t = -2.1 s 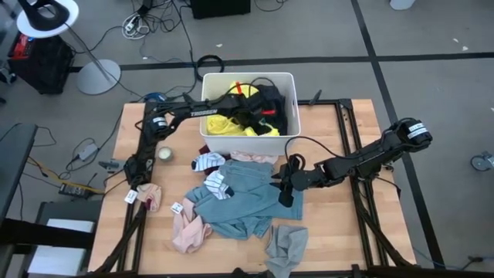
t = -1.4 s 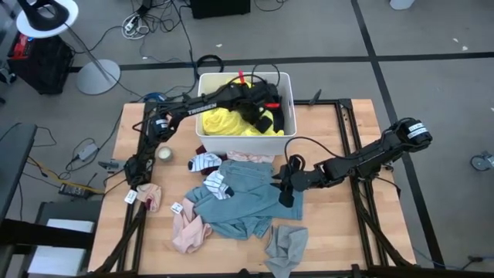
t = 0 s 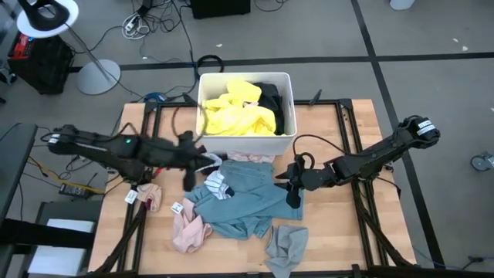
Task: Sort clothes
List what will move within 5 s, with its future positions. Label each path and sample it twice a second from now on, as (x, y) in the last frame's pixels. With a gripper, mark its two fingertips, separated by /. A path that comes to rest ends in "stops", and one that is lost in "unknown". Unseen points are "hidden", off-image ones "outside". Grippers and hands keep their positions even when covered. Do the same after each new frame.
robot's left gripper: (215, 161)/(215, 161) (198, 167)/(198, 168) (195, 172)/(195, 172) (179, 183)/(179, 183) (164, 193)/(164, 193) (163, 196)/(163, 199) (169, 204)/(170, 208) (162, 186)/(165, 188) (166, 194)/(169, 196) (160, 201)/(163, 202) (152, 197)/(155, 198)
robot's right gripper: (275, 184)/(276, 178) (261, 183)/(262, 177) (259, 181)/(260, 174) (260, 183)/(262, 176) (262, 183)/(264, 176) (263, 183)/(264, 176) (263, 183)/(264, 176) (263, 182)/(264, 176) (263, 183)/(264, 176) (265, 185)/(266, 178) (265, 186)/(267, 180)

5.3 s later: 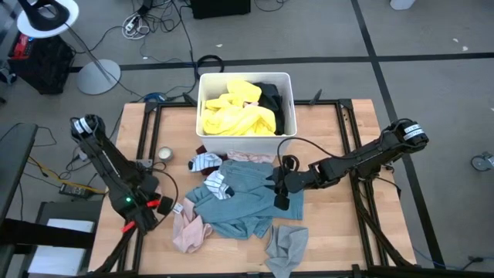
small pink garment with tag: hidden hidden hidden hidden hidden (147, 195) (147, 195) (167, 206) (187, 187) (200, 147) (216, 120)
robot's left gripper: (154, 196)/(157, 198) (156, 201)/(159, 203) (152, 203)/(152, 203) (165, 210)/(167, 211) (160, 212)/(166, 216) (153, 210)/(160, 214) (154, 209)/(154, 210) (157, 217)/(157, 217) (181, 196)/(181, 196) (193, 151)/(193, 151) (207, 94)/(207, 94)

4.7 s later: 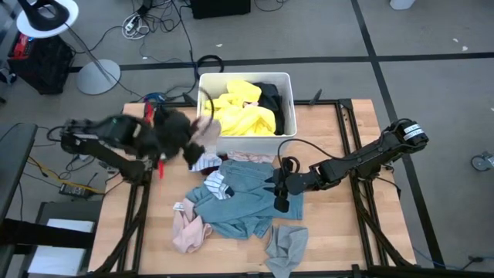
small pink garment with tag: (205, 131) (222, 112) (229, 106) (225, 108) stops
light blue striped sock: (218, 185) (218, 185) (218, 185) (218, 185) (218, 185) (218, 185) (219, 185) (219, 184) (220, 162) (218, 114) (222, 108)
robot's left gripper: (198, 127)/(198, 127) (216, 92)/(216, 92) (224, 104)/(224, 104) (220, 103)/(224, 107) (216, 120)/(220, 126) (210, 159)/(212, 164) (218, 177)/(220, 183) (221, 186)/(221, 186) (224, 161)/(224, 161) (219, 94)/(220, 94) (214, 91)/(218, 96)

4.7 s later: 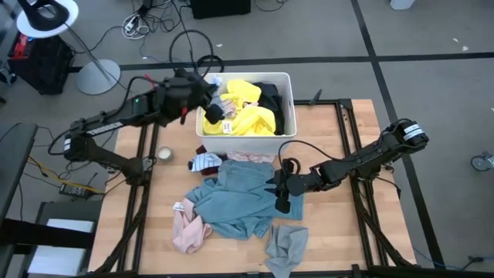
light blue striped sock: (216, 96) (225, 117) stops
light blue striped sock: (205, 161) (205, 161) (205, 161) (205, 161) (205, 161) (204, 162) (209, 161) (216, 136) (222, 111) (221, 106) (216, 106)
robot's left gripper: (216, 85)/(218, 86) (216, 100)/(220, 106) (201, 124)/(205, 130) (202, 156)/(205, 161) (195, 158)/(199, 162) (194, 163)/(197, 166) (208, 164)/(208, 164) (218, 150)/(218, 150) (223, 105)/(224, 106) (225, 102)/(228, 106) (222, 120)/(226, 125)

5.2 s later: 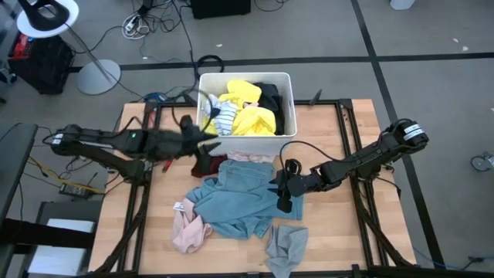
larger pink garment with tag: (190, 228) (190, 228) (190, 228) (190, 228) (190, 228) (190, 227) (188, 221) (189, 204) (190, 194) stops
robot's left gripper: (218, 135)/(221, 141) (210, 173)/(212, 180) (189, 195)/(191, 200) (187, 205)/(190, 210) (188, 205)/(188, 205) (187, 202)/(187, 202) (186, 196)/(186, 196) (187, 167)/(187, 167) (199, 121)/(199, 121) (203, 139)/(204, 142) (189, 165)/(194, 170)

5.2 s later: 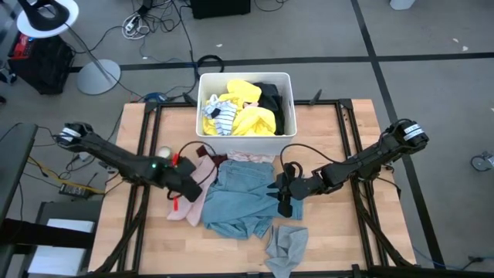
larger pink garment with tag: (191, 192) (190, 192) (205, 169) (220, 123) (226, 116) (232, 120) (234, 120) (239, 119) stops
robot's left gripper: (193, 178)/(197, 182) (191, 185)/(192, 185) (197, 160)/(198, 160) (212, 94)/(212, 94) (225, 91)/(225, 91) (243, 113)/(245, 114) (246, 118)/(249, 121) (241, 112)/(244, 116) (229, 143)/(231, 148) (212, 170)/(212, 175) (212, 185)/(212, 189)
robot's right gripper: (267, 194)/(268, 188) (267, 194)/(268, 187) (267, 194)/(268, 187) (267, 194)/(268, 187) (268, 194)/(269, 187) (269, 193)/(270, 187) (270, 192)/(271, 186) (270, 192)/(271, 186) (270, 192)/(271, 186) (271, 192)/(272, 186) (278, 198)/(279, 192)

